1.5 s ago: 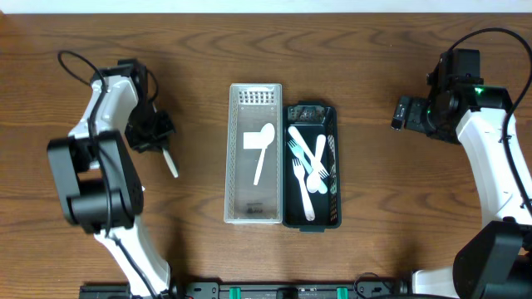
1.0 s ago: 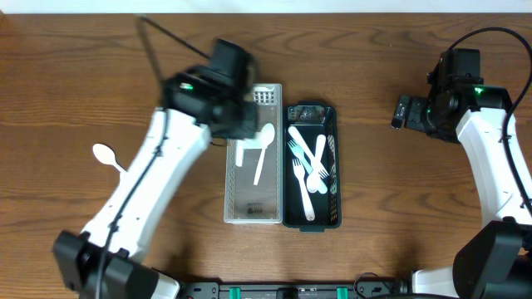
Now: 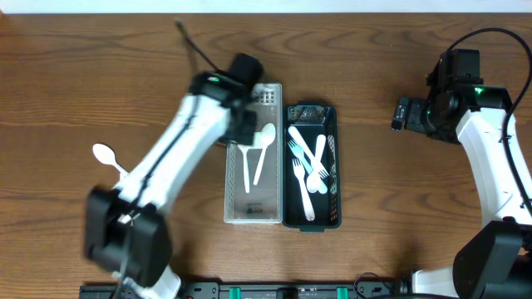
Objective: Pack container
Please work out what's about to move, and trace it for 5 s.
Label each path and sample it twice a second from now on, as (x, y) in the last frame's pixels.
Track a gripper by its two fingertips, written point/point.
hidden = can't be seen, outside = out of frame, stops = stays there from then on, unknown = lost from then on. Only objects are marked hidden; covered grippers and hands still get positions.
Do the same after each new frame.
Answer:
white plastic spoon: (116, 164) (116, 164) (116, 164) (116, 164) (116, 164) (141, 158) (182, 149) (224, 139) (244, 140) (248, 149) (252, 157)
robot's left gripper: (214, 131)/(239, 133) (82, 141)/(116, 115) (98, 183)/(123, 156) (106, 186)/(131, 159) (117, 175)/(123, 169) (119, 172)/(120, 171) (134, 157)/(135, 157) (218, 127)/(219, 127) (245, 150)/(248, 151) (222, 155)/(241, 159) (97, 167)/(150, 158)

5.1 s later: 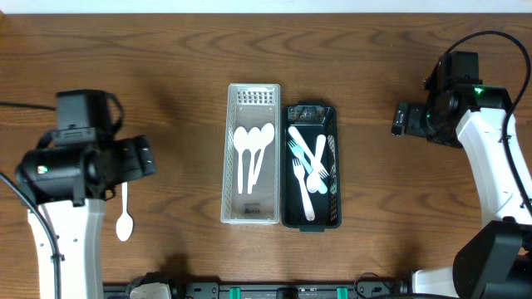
white plastic spoon: (124, 211) (124, 211) (124, 211) (127, 211) (129, 211) (137, 213) (145, 215) (148, 216) (153, 218) stops
robot's left gripper: (85, 171)/(136, 157) (102, 199)/(141, 182) (122, 199)/(158, 184) (121, 199)/(150, 185) (130, 195)/(142, 189) (133, 193)/(139, 191) (135, 192)/(136, 191) (136, 192)/(136, 191) (134, 153)/(135, 152) (129, 174)/(149, 168) (139, 210)/(169, 196)

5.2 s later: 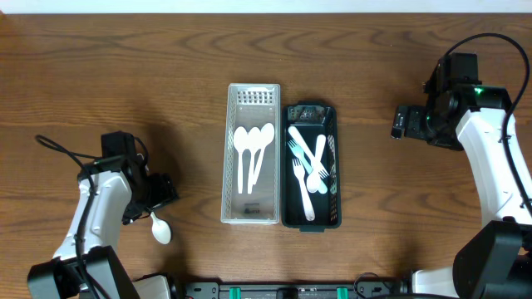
white plastic spoon: (153, 218) (156, 216) (157, 215) (159, 214) (161, 213) (156, 199) (184, 167) (222, 163) (245, 173) stops
robot's left gripper: (142, 211)/(172, 197) (143, 212)/(173, 198) (151, 207)/(165, 200) (155, 207)/(162, 203) (157, 206)/(160, 205) (156, 209)/(157, 208) (177, 138)/(178, 138) (245, 144)/(246, 145) (241, 156)/(253, 159) (202, 117)/(240, 121) (138, 93)/(183, 86)
robot's right gripper: (396, 129)/(438, 139) (396, 129)/(438, 139) (396, 129)/(438, 139) (396, 129)/(438, 139) (396, 129)/(438, 139) (396, 129)/(438, 139) (396, 128)/(438, 137) (396, 128)/(438, 137) (396, 128)/(438, 137) (393, 109)/(434, 117) (371, 69)/(413, 70)

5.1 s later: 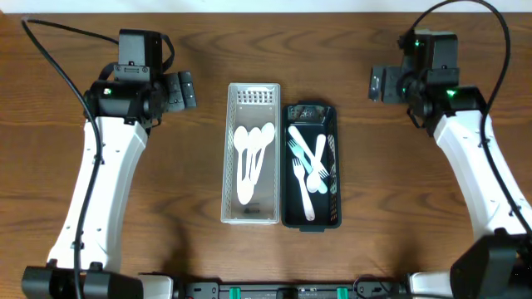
robot's left gripper: (137, 96)/(183, 89) (124, 148)/(175, 141) (113, 206)/(164, 198) (114, 210)/(164, 203) (114, 210)/(164, 203) (114, 211)/(164, 203) (114, 211)/(164, 203) (114, 211)/(164, 203) (114, 211)/(164, 203) (97, 213)/(147, 198) (121, 171)/(167, 162)
robot's right gripper: (374, 77)/(417, 78) (397, 139)/(445, 141) (405, 198)/(453, 203) (402, 210)/(450, 214) (404, 210)/(452, 214) (403, 167)/(454, 167) (386, 167)/(431, 165) stops

